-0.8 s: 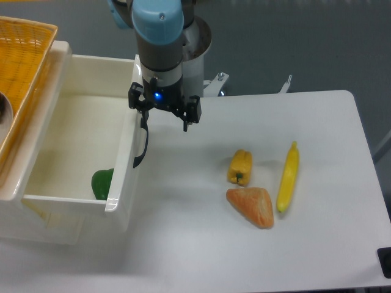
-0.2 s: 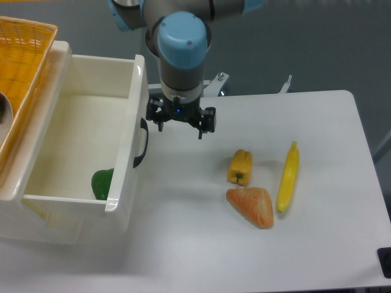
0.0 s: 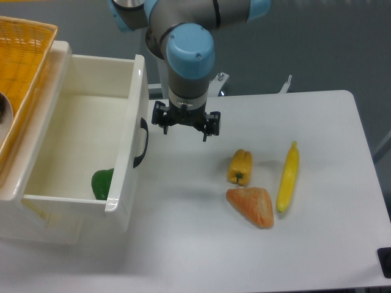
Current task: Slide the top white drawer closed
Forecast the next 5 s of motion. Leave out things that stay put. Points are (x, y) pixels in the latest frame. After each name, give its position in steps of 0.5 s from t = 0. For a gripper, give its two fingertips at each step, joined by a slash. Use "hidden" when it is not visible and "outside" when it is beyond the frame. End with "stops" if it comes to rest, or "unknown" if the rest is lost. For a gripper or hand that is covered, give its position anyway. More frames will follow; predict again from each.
top white drawer: (84, 143) (84, 143) (84, 143) (84, 143) (84, 143) (84, 143) (84, 143) (80, 143) (69, 144) (62, 144) (58, 143)
green bell pepper: (104, 184) (104, 184) (104, 184) (104, 184) (104, 184) (104, 184) (104, 184) (96, 186) (83, 186) (73, 185) (69, 185)
gripper: (204, 138)/(168, 132) (209, 143)/(174, 137) (211, 146)/(177, 141) (214, 157)/(180, 152) (212, 161)/(179, 156) (204, 165)/(172, 159) (195, 166)/(162, 159) (189, 167)/(156, 159) (178, 167)/(146, 158) (169, 168)/(136, 157) (167, 167)/(135, 157)

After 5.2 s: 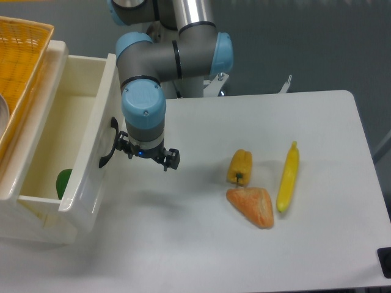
top white drawer: (57, 143) (51, 142) (45, 141) (40, 140) (34, 140) (28, 139) (24, 138) (20, 137) stops
green bell pepper: (68, 184) (62, 183) (56, 182) (50, 181) (43, 180) (37, 179) hidden hidden hidden hidden hidden
gripper: (165, 167)/(133, 156) (159, 166)/(127, 154) (153, 166)/(121, 153) (146, 165)/(115, 152) (140, 164)/(109, 150) (135, 164)/(104, 150) (130, 163)/(99, 149) (125, 162)/(95, 148) (151, 167)/(119, 153) (191, 168)/(158, 155) (243, 159)/(211, 145)

